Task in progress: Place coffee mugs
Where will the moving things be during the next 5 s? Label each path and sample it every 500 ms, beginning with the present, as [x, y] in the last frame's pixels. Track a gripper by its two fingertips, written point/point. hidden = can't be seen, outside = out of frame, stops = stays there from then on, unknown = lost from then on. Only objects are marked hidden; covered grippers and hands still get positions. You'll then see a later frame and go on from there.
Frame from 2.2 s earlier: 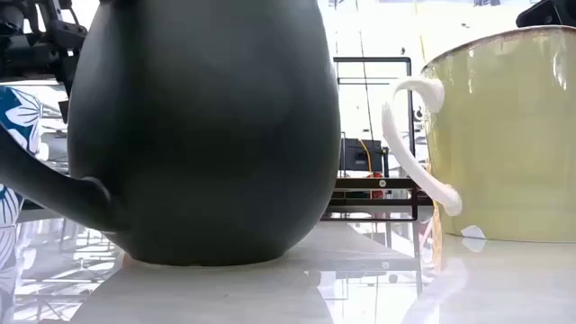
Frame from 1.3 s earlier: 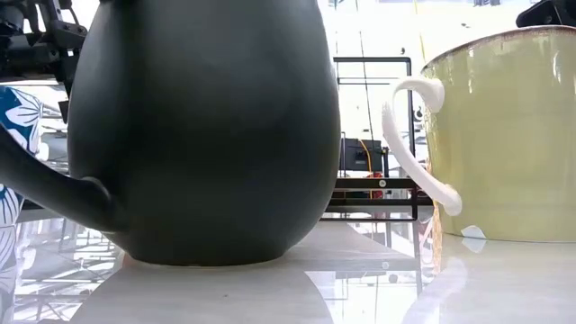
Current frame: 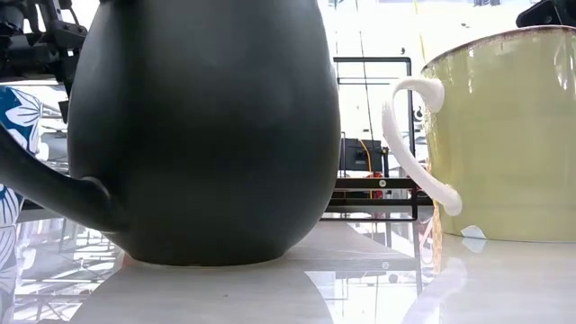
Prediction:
right gripper: [517, 103]/[527, 103] [517, 103]/[527, 103] [517, 103]/[527, 103] [517, 103]/[527, 103] [516, 103]/[532, 103] [498, 99]/[540, 98] [474, 91]/[542, 87] [468, 57]/[552, 49] outside outside outside

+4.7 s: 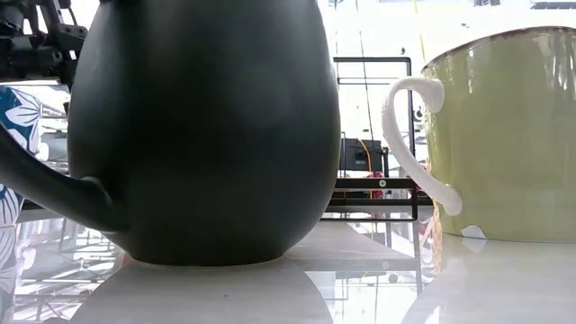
left gripper: [72, 124]/[79, 124] [73, 125]/[80, 125] [86, 118]/[93, 117] [105, 101]/[112, 99] [123, 82]/[130, 79] [124, 80]/[131, 77] [125, 78]/[133, 75] [129, 74]/[136, 71] [140, 62]/[147, 59] outside outside
right gripper: outside outside outside outside [382, 56]/[386, 56] [385, 62]/[389, 61] [387, 68]/[392, 67] [386, 71]/[392, 71] [389, 69]/[394, 69] [388, 71]/[397, 72] [391, 82]/[411, 85]

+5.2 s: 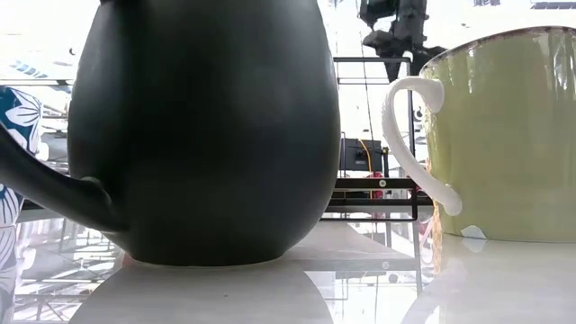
orange polka-dot mug: [457, 191] [457, 191] [457, 191] [457, 191] [457, 191] [451, 168] [438, 137] [390, 81] [336, 72] [333, 89] [330, 109]
right gripper: [392, 86]/[417, 90] [404, 113]/[429, 115] [415, 140]/[440, 140] [426, 162]/[449, 161] [434, 168]/[446, 167] [432, 149]/[441, 149] [423, 121]/[430, 121] [383, 67]/[389, 66] [332, 60]/[337, 58] [333, 80]/[338, 78] [334, 100]/[339, 98]

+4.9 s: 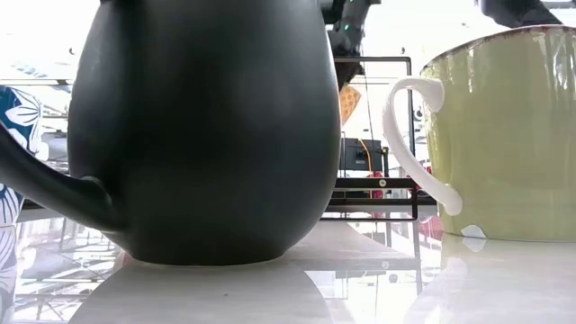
orange polka-dot mug: [330, 103] [327, 130] [325, 151] [328, 155] stops
right gripper: [334, 95]/[339, 94] [333, 118]/[339, 117] [333, 135]/[339, 134] [331, 136]/[341, 133] [317, 135]/[337, 131] [304, 104]/[329, 103] [291, 67]/[315, 67] [291, 59]/[314, 60] [297, 58]/[315, 59] [303, 57]/[316, 58] [304, 56]/[316, 57]

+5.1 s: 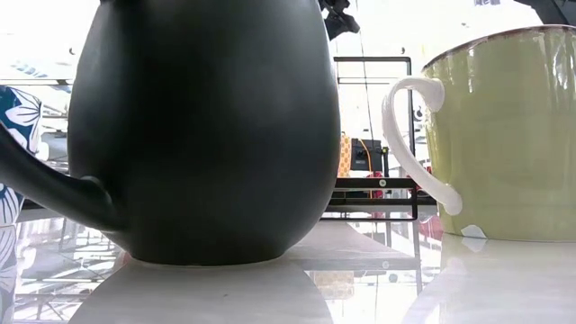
left gripper: outside outside outside [200, 95]/[209, 95] [228, 103]/[237, 103] [261, 121]/[270, 121] [282, 136]/[291, 136] [288, 142]/[297, 142] [294, 149]/[303, 149] [289, 143]/[298, 143] [256, 124]/[265, 124]
right gripper: [304, 56]/[316, 57] [303, 53]/[314, 54] outside outside outside [389, 6]/[399, 13] [392, 0]/[400, 6] [393, 0]/[401, 7] [395, 0]/[403, 7] [395, 1]/[403, 10] [385, 23]/[392, 30]

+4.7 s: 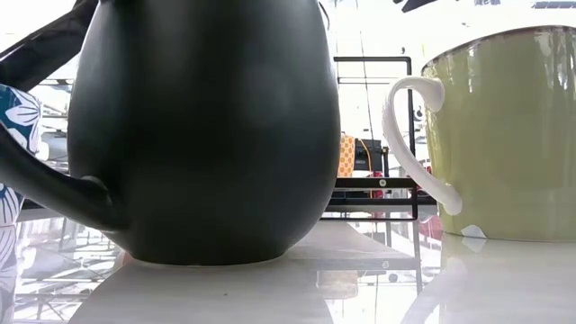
left gripper: [284, 137]/[292, 137] [238, 116]/[247, 116] [211, 102]/[220, 102] [187, 91]/[196, 91] [144, 76]/[153, 76] outside outside outside outside outside outside
right gripper: [394, 2]/[403, 12] [378, 37]/[385, 42] [370, 80]/[374, 83] [365, 123]/[368, 125] [354, 138]/[358, 140] [355, 121]/[359, 124] [356, 105]/[360, 108] [370, 69]/[374, 71] outside outside outside

